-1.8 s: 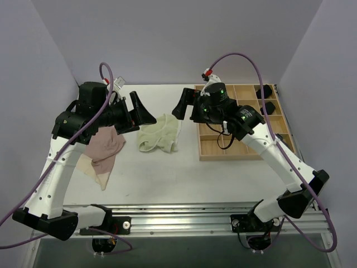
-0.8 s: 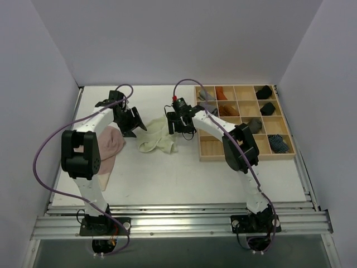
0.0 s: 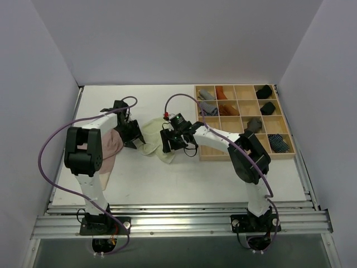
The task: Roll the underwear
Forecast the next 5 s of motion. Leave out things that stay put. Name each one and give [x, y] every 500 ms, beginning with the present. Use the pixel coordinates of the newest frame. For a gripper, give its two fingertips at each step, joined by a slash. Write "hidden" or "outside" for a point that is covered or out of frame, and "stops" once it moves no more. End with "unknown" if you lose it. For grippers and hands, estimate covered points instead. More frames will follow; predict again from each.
pale green underwear: [158, 138] [161, 138] [162, 138] [162, 138] [157, 147] [152, 154] [153, 154] [153, 154] [150, 154] stops
robot's left gripper: [136, 148]/[145, 142] [137, 135]/[142, 133] [144, 157]/[155, 151] [152, 160]/[159, 155] [142, 169]/[150, 164] [128, 158]/[138, 152] [133, 147]/[142, 141] [120, 155]/[130, 150] [122, 165]/[126, 163] [112, 166]/[122, 163] [111, 158]/[121, 154]
robot's right gripper: [164, 151]/[173, 149] [165, 161]/[171, 159] [175, 120]/[182, 118] [176, 123]/[182, 122] [184, 140]/[186, 140] [175, 146]/[180, 144] [175, 140]/[182, 139] [182, 147]/[182, 147] [187, 150]/[188, 150] [180, 148]/[185, 147] [174, 151]/[178, 150]

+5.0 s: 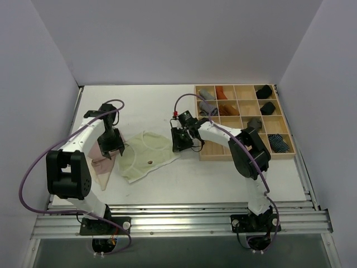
pale green underwear: [147, 155] [160, 155] [166, 155] [168, 156] [168, 157] [168, 158] [168, 158] [168, 158] [160, 165] [154, 171] [152, 173]
robot's left gripper: [111, 159]/[121, 155] [121, 161]/[128, 158] [133, 165]/[141, 162] [138, 182]/[147, 177] [147, 183]/[149, 182] [132, 170]/[139, 166] [136, 166]/[137, 165] [128, 161]/[134, 158] [117, 157]/[124, 152] [116, 162]/[123, 157] [117, 168]/[124, 162]
robot's right gripper: [174, 151]/[178, 150] [187, 152]/[187, 152] [197, 156]/[197, 156] [197, 156]/[197, 156] [197, 156]/[197, 156] [198, 155]/[198, 155] [199, 152]/[199, 152] [192, 149]/[192, 149] [159, 159]/[159, 159] [144, 179]/[144, 179] [139, 182]/[143, 180]

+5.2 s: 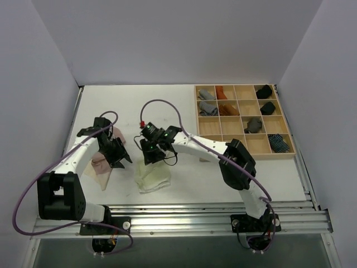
robot's left gripper: [124, 167]/[132, 162] [136, 187]/[145, 180] [137, 190]/[144, 186] [138, 190]/[142, 188] [138, 190]/[142, 188] [136, 177]/[146, 170] [135, 150]/[144, 145] [141, 148]/[151, 144] [141, 143]/[145, 141] [136, 143]/[137, 143] [138, 143]/[148, 141]
robot's right gripper: [146, 163]/[150, 162] [167, 147]/[171, 147] [164, 150]/[170, 150] [164, 149]/[165, 149] [151, 142]/[151, 142] [148, 143]/[152, 144] [162, 158]/[166, 158] [163, 172]/[167, 172] stops

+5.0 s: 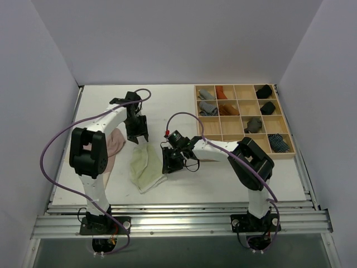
pale green underwear: [148, 169] [148, 168] [148, 168] [148, 168] [150, 170] [155, 170] [159, 172] [160, 173] [159, 169] [156, 167] [156, 165]
robot's left gripper: [138, 143]/[148, 141] [142, 145]/[143, 145] [135, 147]/[138, 146] [131, 147]/[137, 146] [131, 150]/[137, 150] [131, 145]/[138, 142] [132, 149]/[139, 146] [129, 159]/[137, 154] [128, 163]/[136, 158] [125, 160]/[133, 155] [119, 159]/[126, 153]
robot's right gripper: [164, 173]/[167, 172] [164, 173]/[167, 172] [164, 173]/[168, 172] [165, 173]/[169, 172] [168, 172]/[171, 172] [171, 162]/[173, 162] [152, 171]/[154, 170] [150, 174]/[153, 173] [152, 193]/[156, 189] [157, 191]/[160, 187] [156, 189]/[156, 189]

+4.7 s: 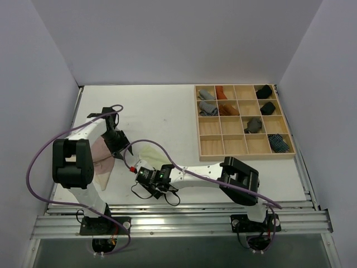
pale green underwear: [156, 167] [157, 164] [158, 162] [158, 160] [160, 161] [162, 162] stops
robot's left gripper: [124, 160]/[133, 154] [116, 159]/[124, 152] [126, 160]/[134, 154] [139, 143]/[144, 139] [156, 146]/[156, 146] [159, 151]/[159, 151] [159, 151]/[159, 151] [154, 148]/[160, 146] [154, 146]/[160, 143] [155, 151]/[161, 149] [154, 157]/[160, 155]
robot's right gripper: [157, 192]/[161, 188] [153, 190]/[153, 190] [159, 175]/[159, 175] [161, 174]/[161, 174] [162, 174]/[162, 174] [166, 167]/[166, 167] [173, 160]/[173, 160] [175, 163]/[176, 163] [172, 159]/[176, 158] [171, 154]/[173, 153] [175, 167]/[177, 167]

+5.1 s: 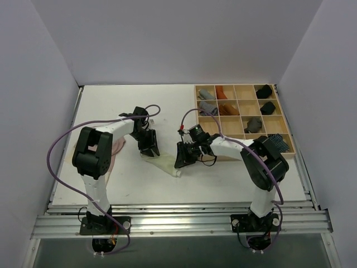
pale green underwear: [162, 163] [164, 163] [165, 164] [164, 168] [163, 173] [162, 173] [162, 174] [163, 175] [163, 173] stops
robot's left gripper: [154, 156]/[159, 154] [145, 146]/[152, 145] [149, 159]/[154, 157] [154, 149]/[159, 147] [145, 155]/[151, 151] [151, 179]/[155, 176] [162, 185]/[165, 182] [164, 188]/[166, 186] [161, 189]/[164, 187] [160, 183]/[167, 179] [148, 184]/[157, 178]
robot's right gripper: [176, 167]/[178, 167] [174, 157]/[177, 156] [179, 165]/[182, 164] [168, 188]/[171, 187] [155, 172]/[159, 171] [161, 159]/[164, 159] [158, 160]/[160, 159] [148, 156]/[150, 156] [145, 160]/[147, 160] [149, 151]/[151, 151] [157, 145]/[160, 145]

